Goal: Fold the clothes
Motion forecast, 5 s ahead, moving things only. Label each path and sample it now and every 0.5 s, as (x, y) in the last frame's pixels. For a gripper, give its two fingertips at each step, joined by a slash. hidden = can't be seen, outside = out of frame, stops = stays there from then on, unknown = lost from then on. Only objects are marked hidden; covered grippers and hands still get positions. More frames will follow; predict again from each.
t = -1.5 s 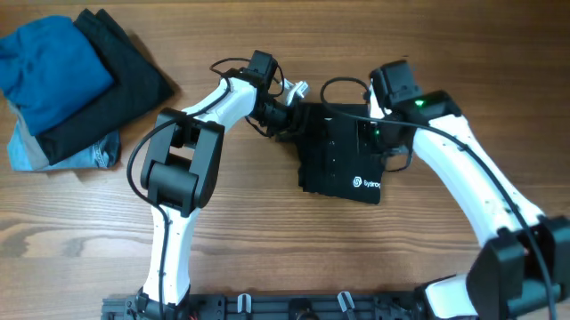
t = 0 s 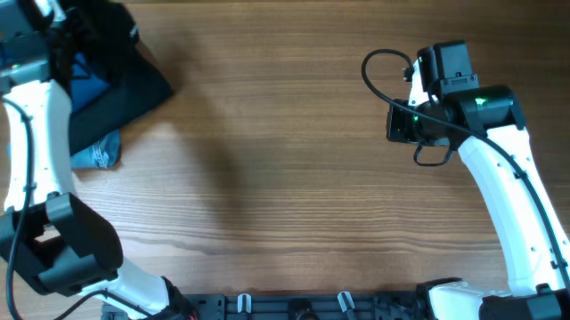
folded black shirt with white logo: (101, 36) (85, 44) (69, 52) (57, 57) (53, 56) stops
robot's left gripper: (77, 17)/(79, 16) outside/(18, 45) (38, 40)/(68, 15) (34, 50)/(54, 22) (188, 123)/(229, 112) (165, 170)/(210, 160) (127, 177)/(179, 167) stops
robot's right gripper: (388, 126)/(403, 128) (388, 127)/(404, 129) (389, 128)/(404, 130) (386, 130)/(407, 133) (359, 120)/(403, 126) (370, 132)/(414, 141) (385, 156)/(429, 163) (387, 152)/(432, 158) (400, 165)/(448, 156) stops

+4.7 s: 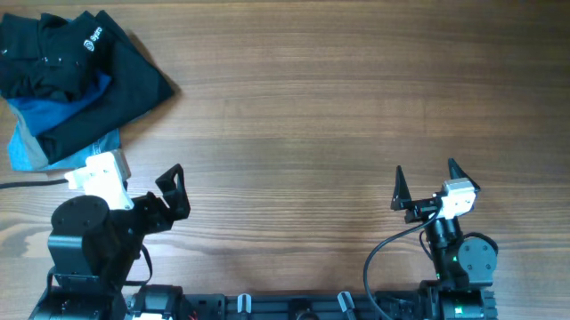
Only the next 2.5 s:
robot's left gripper: (127, 178)/(179, 168) (127, 178)/(178, 168) (147, 171)/(191, 169) stops

